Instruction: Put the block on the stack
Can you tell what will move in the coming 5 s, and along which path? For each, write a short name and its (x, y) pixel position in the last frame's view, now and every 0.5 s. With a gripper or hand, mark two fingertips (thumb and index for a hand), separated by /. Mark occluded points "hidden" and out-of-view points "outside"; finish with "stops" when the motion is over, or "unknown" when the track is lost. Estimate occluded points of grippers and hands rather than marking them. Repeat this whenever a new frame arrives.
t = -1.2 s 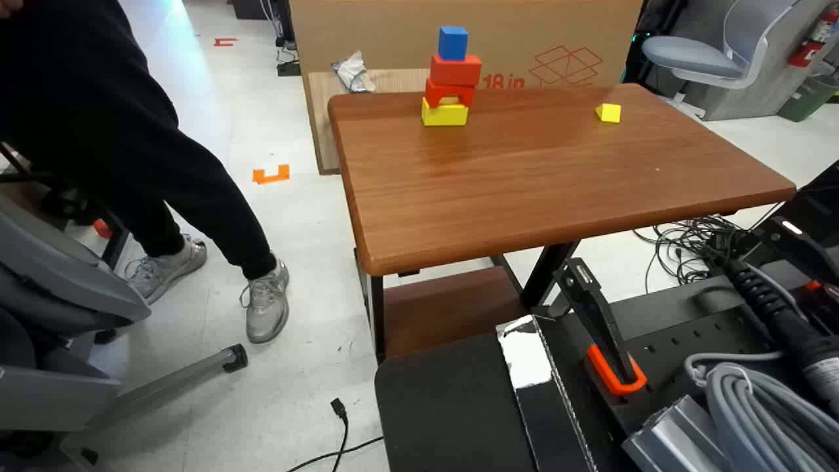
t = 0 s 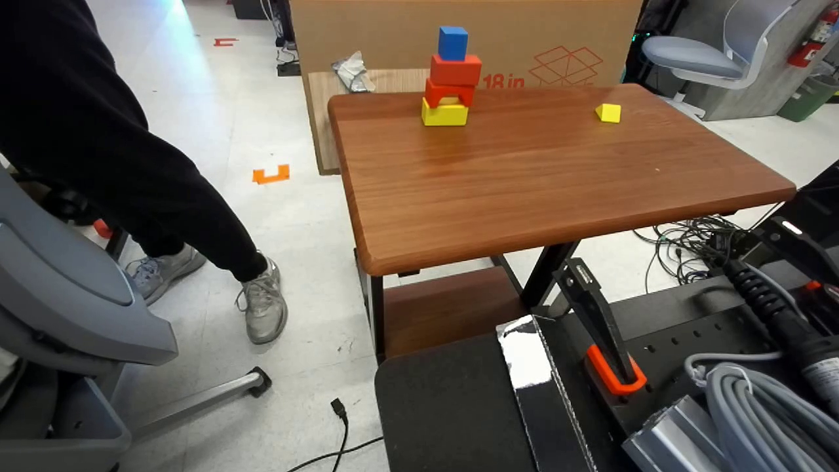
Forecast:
yellow triangular block: (608, 113) (608, 113) (608, 113) (608, 113) (608, 113) (608, 113) (608, 112) (608, 110) (611, 51) (613, 1) hidden
black robot gripper: outside outside (719, 61)/(785, 63) (641, 86)/(708, 86) (619, 93)/(682, 93) (598, 99)/(656, 99) (588, 106)/(636, 106) (595, 110)/(623, 110) (598, 51)/(624, 51) (599, 1)/(628, 0) outside
human hand: outside outside outside outside outside outside (92, 1)/(78, 11) (105, 1)/(93, 12) (103, 4)/(91, 15) (102, 7)/(89, 20) (102, 9)/(90, 24)

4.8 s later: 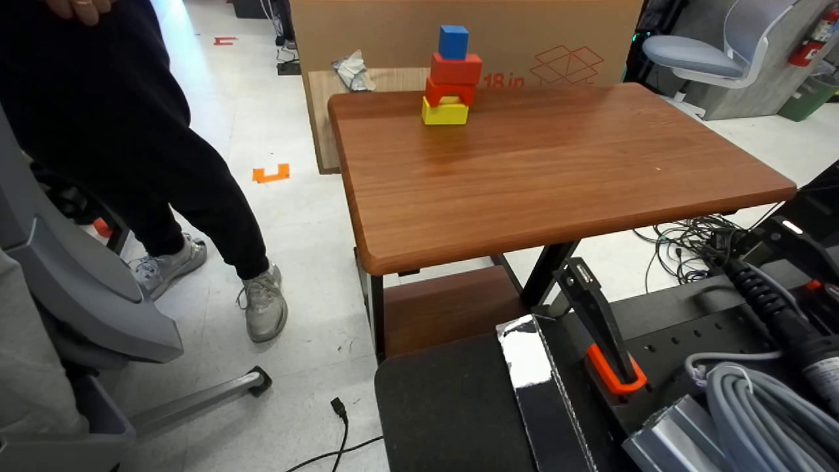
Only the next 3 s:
yellow triangular block: hidden (490, 1) (473, 13) (467, 15) (459, 22) stops
black robot gripper: outside (472, 0)/(503, 0) (455, 17)/(488, 16) (449, 19)/(481, 18) (443, 26)/(473, 25) (431, 18)/(484, 16) outside

